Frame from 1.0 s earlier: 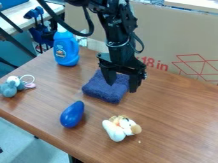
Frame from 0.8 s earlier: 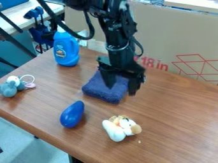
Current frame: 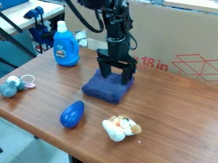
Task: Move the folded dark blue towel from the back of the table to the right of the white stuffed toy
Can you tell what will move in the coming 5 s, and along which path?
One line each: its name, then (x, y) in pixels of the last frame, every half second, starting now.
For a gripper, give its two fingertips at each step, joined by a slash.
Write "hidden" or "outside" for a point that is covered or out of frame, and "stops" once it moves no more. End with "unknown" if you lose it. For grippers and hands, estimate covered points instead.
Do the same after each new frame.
folded dark blue towel: (108, 86) (108, 86) (108, 86) (119, 88) (153, 97) (189, 113) (209, 127) (196, 128) (183, 128) (178, 128) (178, 128)
black robot gripper: (106, 78)/(124, 85) (94, 79)/(111, 86) (90, 84)/(106, 92) (100, 86)/(117, 94) (132, 95)/(151, 104) (165, 110)/(188, 121) (183, 125)/(209, 137) (168, 116)/(194, 125) (154, 107)/(179, 113) (121, 99)/(147, 106) (76, 91)/(103, 102)

